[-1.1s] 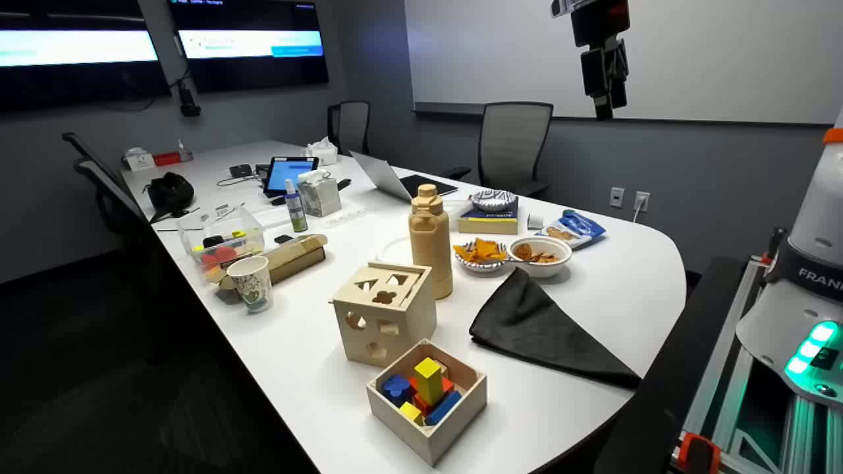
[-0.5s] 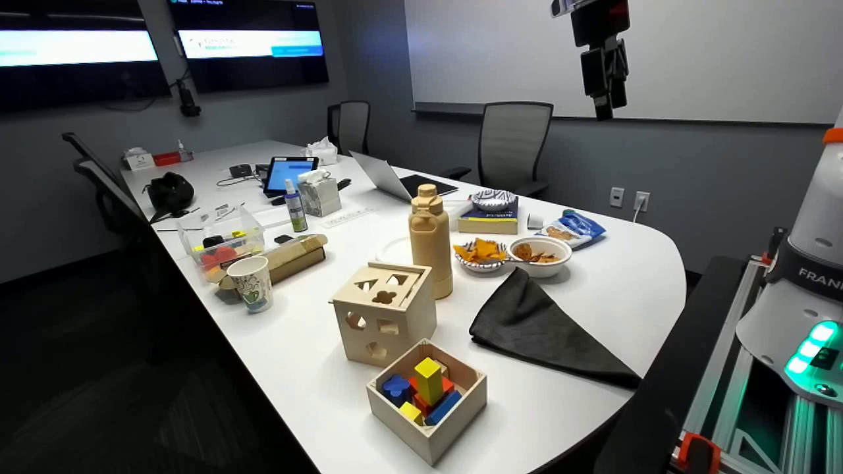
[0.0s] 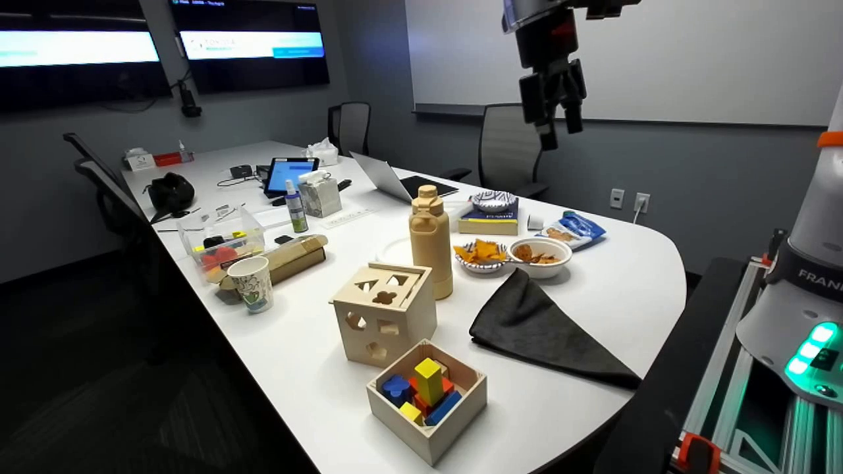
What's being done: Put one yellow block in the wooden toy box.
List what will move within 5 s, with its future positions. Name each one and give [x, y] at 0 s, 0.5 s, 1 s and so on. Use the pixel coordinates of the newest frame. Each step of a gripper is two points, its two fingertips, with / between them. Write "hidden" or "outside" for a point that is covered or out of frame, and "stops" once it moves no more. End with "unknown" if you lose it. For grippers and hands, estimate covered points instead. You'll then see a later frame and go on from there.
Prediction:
tall yellow block: [429, 381] [429, 381] [429, 381] [429, 381] [429, 381] [429, 381] [429, 381] [429, 381] [429, 381] [428, 368] [426, 330]
gripper: [575, 131]/[553, 147] [482, 202]/[442, 223] [441, 266]/[393, 289] [436, 315]/[386, 341] [440, 346]/[391, 372] [444, 360]/[397, 387] [445, 363]/[399, 391] [446, 369]/[402, 399] [447, 377]/[410, 402] [440, 384]/[424, 395] [444, 345]/[426, 357]

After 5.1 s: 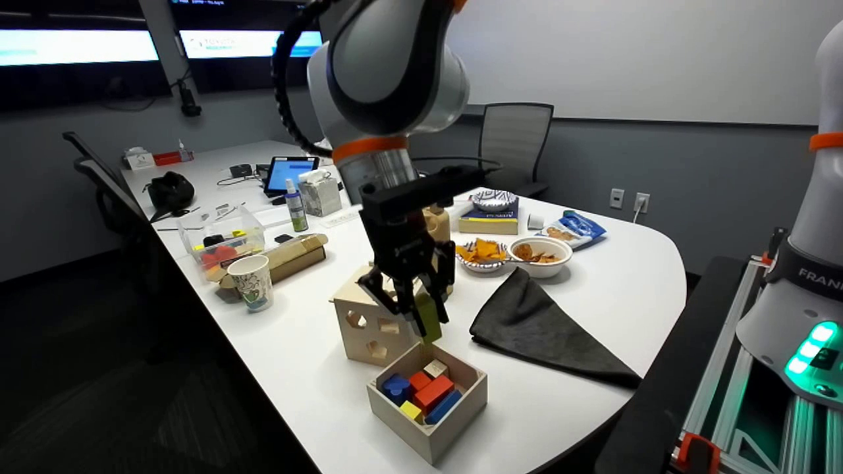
tall yellow block: [425, 320] [402, 250] [394, 248] [381, 261] [379, 265] [385, 266] [391, 267] stops
gripper: [443, 323]/[424, 335] [417, 250]/[399, 260] [409, 250]/[392, 258] [394, 266]/[375, 271] [391, 272]/[372, 274] [395, 281]/[378, 280] [398, 276]/[381, 274] stops

